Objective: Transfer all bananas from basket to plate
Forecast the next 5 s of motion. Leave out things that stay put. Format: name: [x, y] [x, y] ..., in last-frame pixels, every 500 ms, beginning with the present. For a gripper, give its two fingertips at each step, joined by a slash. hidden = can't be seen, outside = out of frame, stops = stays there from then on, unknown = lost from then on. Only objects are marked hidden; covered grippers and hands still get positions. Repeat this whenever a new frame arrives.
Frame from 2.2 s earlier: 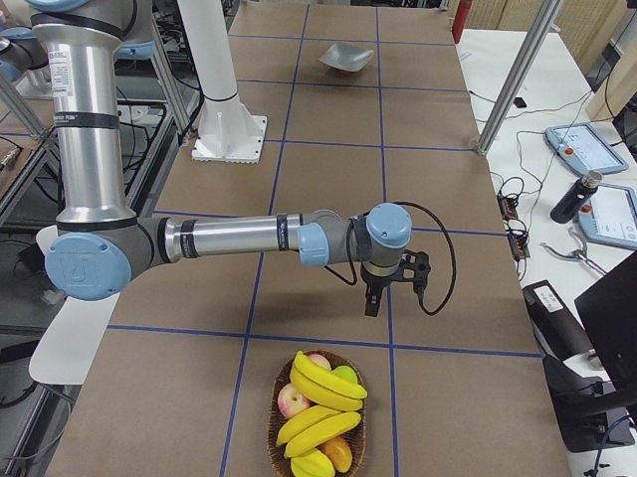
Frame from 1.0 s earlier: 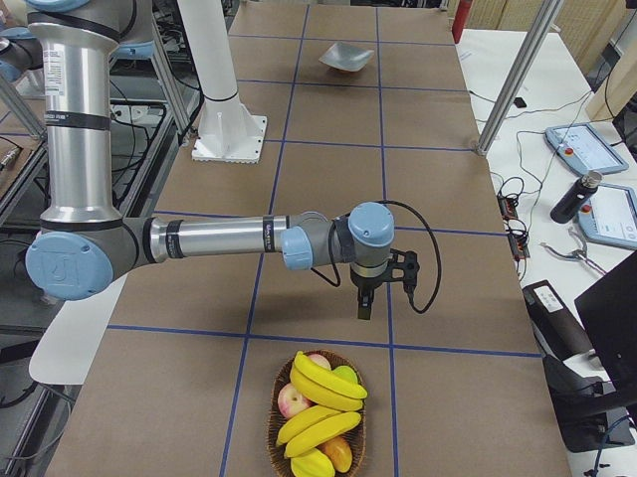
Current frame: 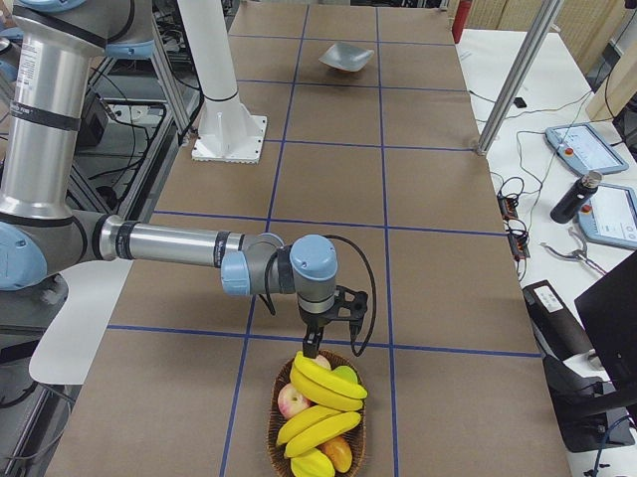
yellow banana: [329, 379] [329, 379] [329, 379] [329, 379] [329, 379] [331, 378] [332, 377] [350, 347] [368, 315] [379, 237] [387, 167]
robot's left gripper: outside outside outside outside outside outside outside outside outside [380, 1]/[386, 7] [378, 40]/[388, 45]
robot's right gripper: [324, 319]/[315, 353] [319, 333]/[306, 366] [324, 350]/[308, 382] [323, 357]/[308, 386] [322, 359]/[307, 387] [321, 361]/[308, 385] [320, 364]/[313, 378] [331, 344]/[325, 358] [358, 304]/[354, 318] [385, 219]/[385, 230] [375, 159]/[373, 169]

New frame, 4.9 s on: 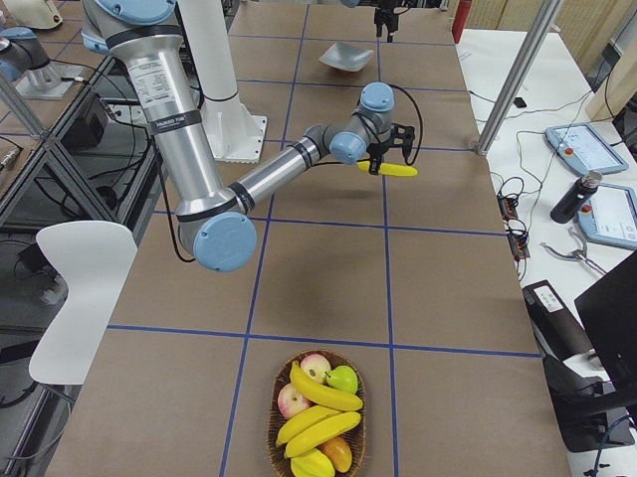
yellow banana: [388, 169] [377, 152] [366, 136] [359, 126] [358, 121] [356, 118] [356, 117] [356, 116] [355, 112] [356, 97] [356, 75]
robot's left gripper: [379, 37]/[388, 42] [370, 62]/[383, 66] [360, 84]/[369, 86] [356, 93]/[365, 93] [353, 107]/[361, 108] [352, 113]/[361, 114] [351, 117]/[359, 118] [352, 121]/[356, 121] [351, 121]/[355, 122] [353, 104]/[355, 105] [363, 69]/[365, 71]
robot's right gripper: [378, 164]/[376, 174] [359, 135]/[357, 144] [348, 124]/[346, 134] [340, 119]/[338, 129] [339, 113]/[338, 123] [340, 111]/[339, 121] [341, 110]/[340, 120] [341, 110]/[340, 120] [341, 100]/[339, 122] [348, 116]/[344, 140] [363, 139]/[356, 162]

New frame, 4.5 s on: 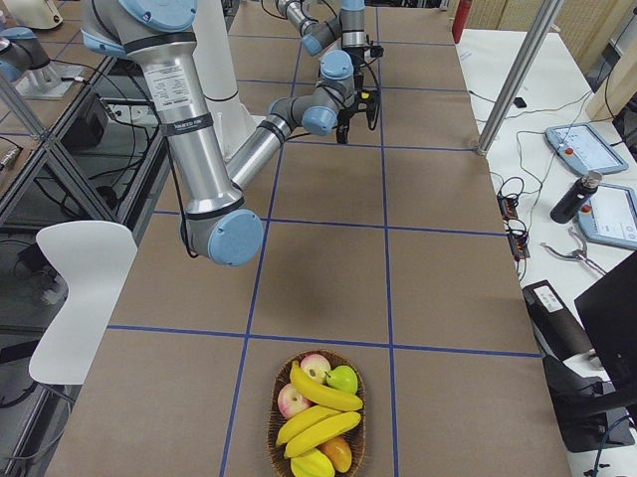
yellow banana: [356, 94] [356, 74] [355, 54] [354, 48] [354, 53] [353, 59] [351, 59] stops
robot's left gripper: [354, 102]/[356, 103] [363, 67]/[364, 69] [359, 48]/[360, 51] [355, 50]/[356, 55] [353, 55]/[353, 59] [353, 53]/[354, 60] [353, 47]/[354, 55] stops
robot's right gripper: [349, 118]/[345, 141] [363, 140]/[357, 163] [368, 150]/[361, 173] [369, 151]/[361, 174] [368, 152]/[361, 175] [369, 154]/[361, 177] [373, 173]/[366, 196] [364, 228]/[358, 255] [338, 281]/[325, 312] [318, 322]/[302, 355] [313, 350]/[296, 383]

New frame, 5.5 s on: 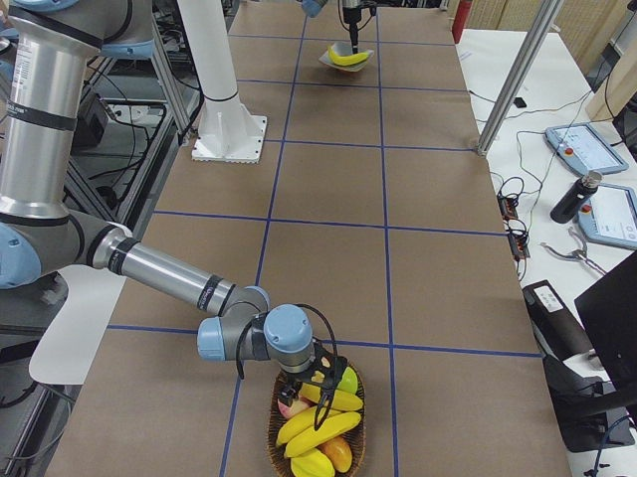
yellow banana: [323, 392] [329, 387] [335, 382] [346, 370] [358, 356] [387, 299] [391, 245] [388, 194] [384, 145] [376, 134] [368, 123]
robot's left gripper: [354, 45]/[355, 53] [354, 45]/[355, 53] [354, 45]/[355, 52] [355, 46]/[356, 53] [355, 46]/[357, 53] [363, 51]/[366, 57] [377, 63]/[385, 68] [381, 77]/[393, 80] [381, 88]/[398, 90] [373, 95]/[392, 97] [370, 103]/[389, 105]
robot's right gripper: [313, 364]/[296, 396] [311, 371]/[302, 388] [322, 365]/[314, 382] [347, 351]/[341, 367] [355, 344]/[349, 360] [385, 293]/[379, 308] [408, 221]/[403, 234] [399, 166]/[394, 177] [380, 137]/[376, 148] [365, 123]/[362, 134] [356, 115]/[355, 126]

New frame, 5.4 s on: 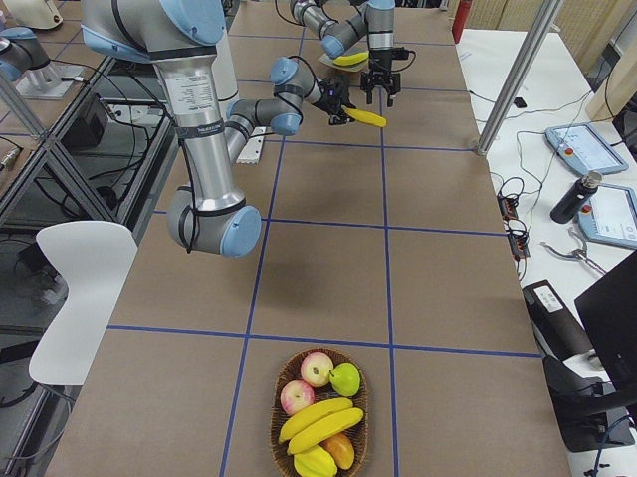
yellow banana: [362, 115] [362, 112] [362, 109] [362, 106] [361, 106] [360, 104] [360, 87] [359, 70] [355, 57] [351, 53] [347, 52]
robot's left gripper: [370, 105]/[389, 107] [367, 107]/[385, 110] [365, 109]/[382, 112] [368, 112]/[378, 114] [365, 114]/[372, 115] [365, 112]/[372, 114] [367, 101]/[374, 102] [366, 77]/[371, 79] [359, 61]/[361, 65] [353, 49]/[355, 54] [351, 50]/[353, 56]
robot's right gripper: [355, 110]/[354, 121] [356, 104]/[355, 115] [357, 102]/[356, 113] [357, 101]/[356, 112] [357, 92]/[355, 111] [356, 87]/[353, 113] [357, 93]/[354, 119] [372, 116]/[368, 142] [389, 142]/[385, 167] [396, 152]/[392, 178] [397, 165]/[394, 190]

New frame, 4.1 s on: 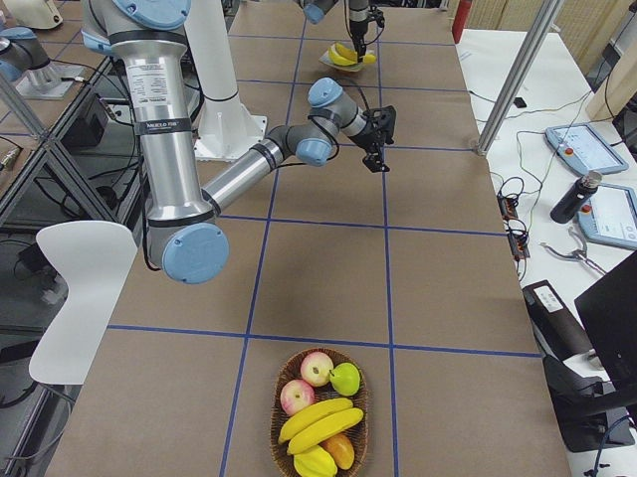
robot's right gripper: [392, 145]/[388, 170] [396, 156]/[392, 181] [397, 165]/[394, 190] [398, 164]/[395, 189] [399, 163]/[395, 189] [389, 201]/[384, 229] [358, 285]/[359, 318] [346, 356]/[352, 394] [349, 384]/[358, 424] [345, 393]/[356, 430] [341, 399]/[352, 431]

